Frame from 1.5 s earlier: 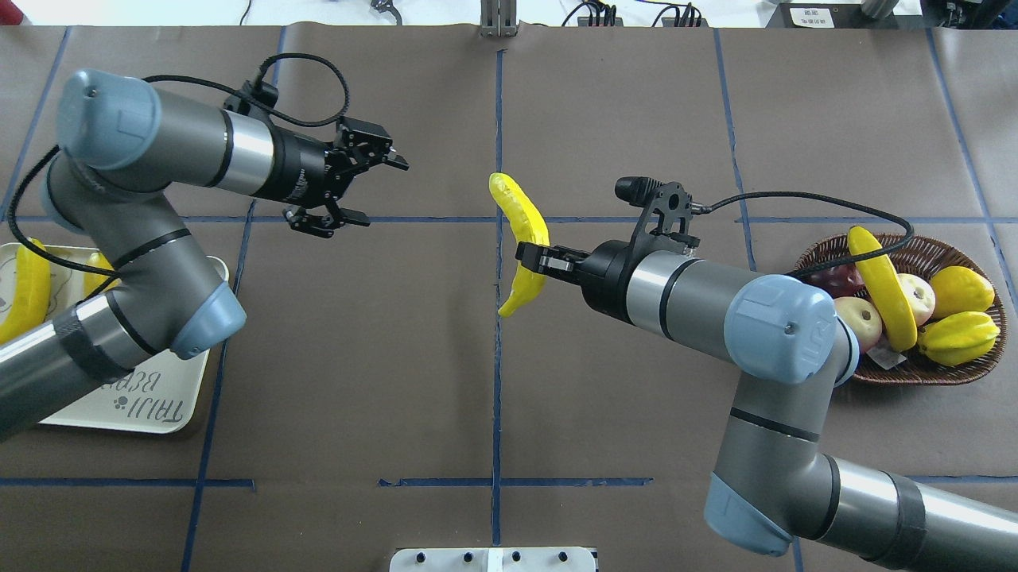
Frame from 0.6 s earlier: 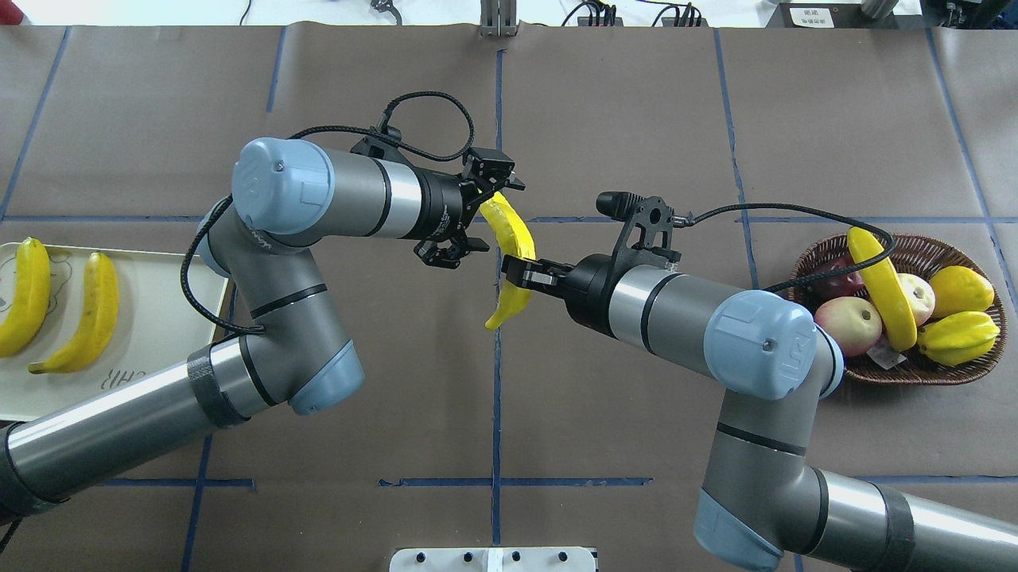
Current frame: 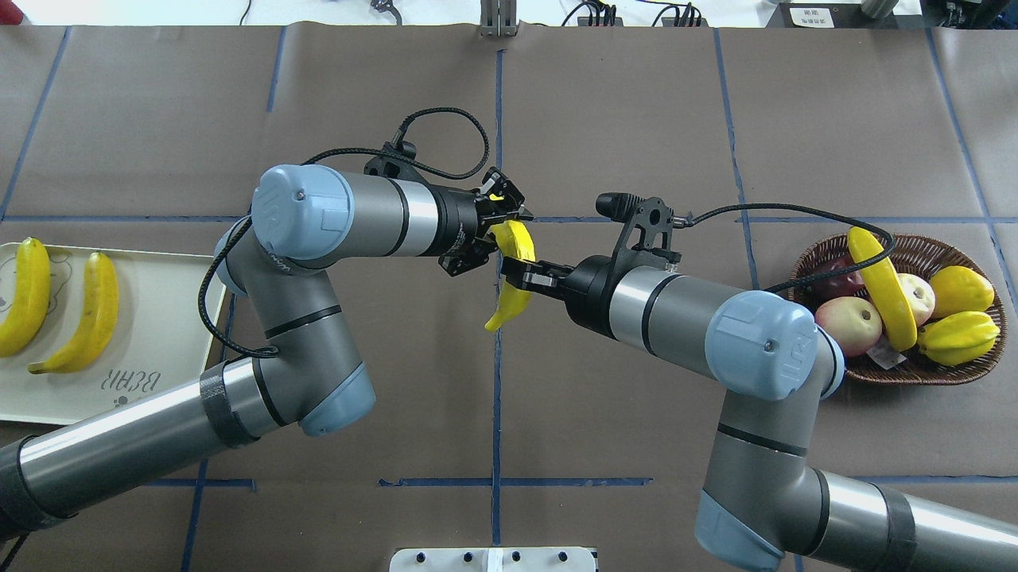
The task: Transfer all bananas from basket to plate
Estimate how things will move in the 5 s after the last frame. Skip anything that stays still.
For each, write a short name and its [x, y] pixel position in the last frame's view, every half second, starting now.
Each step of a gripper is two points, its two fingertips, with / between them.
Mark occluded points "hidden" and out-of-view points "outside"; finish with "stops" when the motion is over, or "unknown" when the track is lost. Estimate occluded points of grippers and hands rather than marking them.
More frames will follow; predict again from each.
yellow banana: [515, 262] [510, 257] [500, 254] [372, 275] [209, 317] [143, 337] [130, 339] stops
robot's left gripper: [511, 240]/[528, 214] [514, 231]/[526, 211] [500, 231]/[512, 211] [377, 244]/[393, 228] [211, 292]/[232, 283] [148, 316]/[171, 310] [139, 319]/[162, 313] [126, 312]/[149, 307] [97, 306]/[154, 299] [81, 287]/[146, 277] [81, 277]/[145, 264]
robot's right gripper: [505, 265]/[526, 268] [495, 265]/[529, 271] [487, 262]/[544, 273] [536, 235]/[601, 251] [683, 187]/[745, 200] [746, 183]/[807, 191] [751, 184]/[812, 193] [753, 183]/[813, 192] [767, 190]/[828, 196] [852, 233]/[912, 227] [911, 277]/[970, 257]

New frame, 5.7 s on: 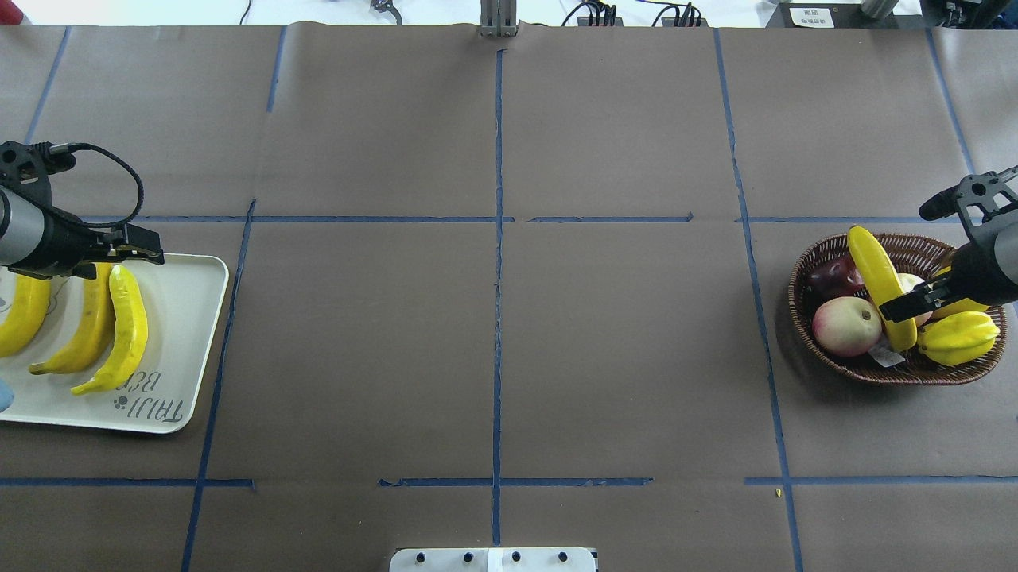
thick yellow banana: [884, 288] [885, 287] [888, 285] [893, 282] [896, 279] [893, 274] [911, 237] [878, 180] [751, 185] [636, 216] [558, 255]
robot's left gripper: [95, 270]/[158, 257] [99, 268]/[162, 255] [99, 268]/[162, 255] [100, 269]/[163, 256] [100, 268]/[163, 256] [101, 268]/[164, 255] [102, 268]/[165, 255] [134, 252]/[195, 236] [200, 231]/[256, 207] [311, 240]/[357, 207] [394, 241]/[440, 200]
robot's right gripper: [886, 313]/[940, 288] [886, 324]/[940, 298] [892, 324]/[939, 302] [895, 322]/[933, 305] [900, 319]/[925, 308] [896, 314]/[921, 302] [918, 284]/[942, 276] [867, 213]/[890, 213] [744, 195]/[765, 202] [620, 255]/[641, 258] [530, 302]/[553, 304]

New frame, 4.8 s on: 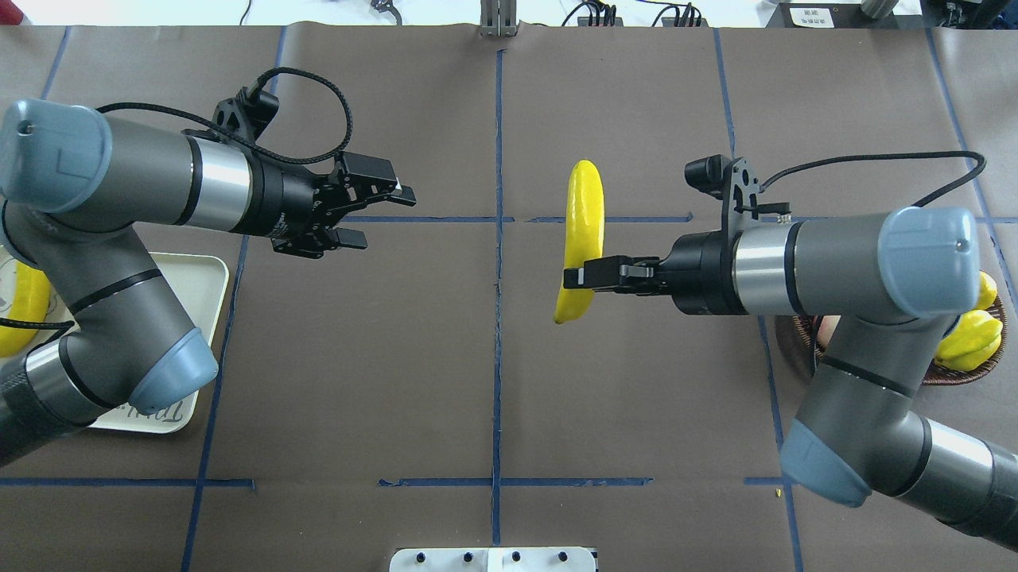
thick yellow banana: [582, 240] [533, 270] [498, 293] [495, 296] [487, 292] [466, 284] [425, 272] [322, 282] [234, 300] [177, 310] [181, 308]
robot's left gripper: [365, 239]/[410, 200] [421, 240]/[468, 199] [462, 253]/[512, 213] [482, 285]/[533, 248] [498, 272]/[522, 255] [491, 256]/[510, 241] [425, 240]/[443, 225] [241, 250]/[260, 238] [144, 289]/[164, 278] [108, 292]/[161, 267] outside/[57, 245]
robot's right gripper: [566, 280]/[588, 282] [504, 319]/[528, 320] [475, 341]/[499, 341] [472, 342]/[497, 342] [473, 341]/[498, 341] [465, 340]/[518, 340] [479, 303]/[534, 307] [513, 237]/[573, 249] [549, 202]/[609, 218] [721, 150]/[785, 149] [968, 146]/outside

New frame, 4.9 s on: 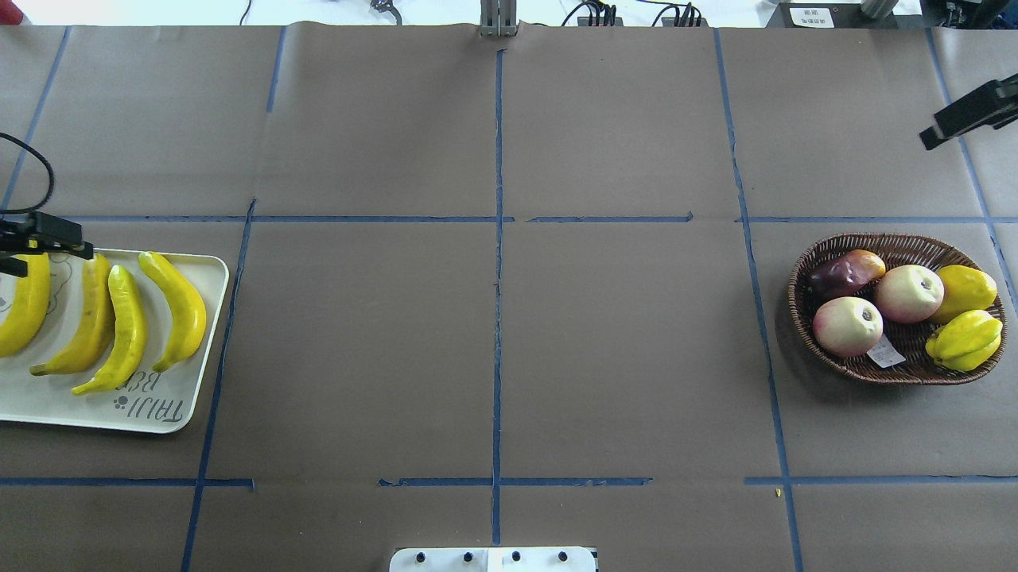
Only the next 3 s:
robot's left gripper: [32, 271]/[93, 254] outside outside outside stops
robot's right gripper: [921, 143]/[983, 124] outside outside outside outside outside outside

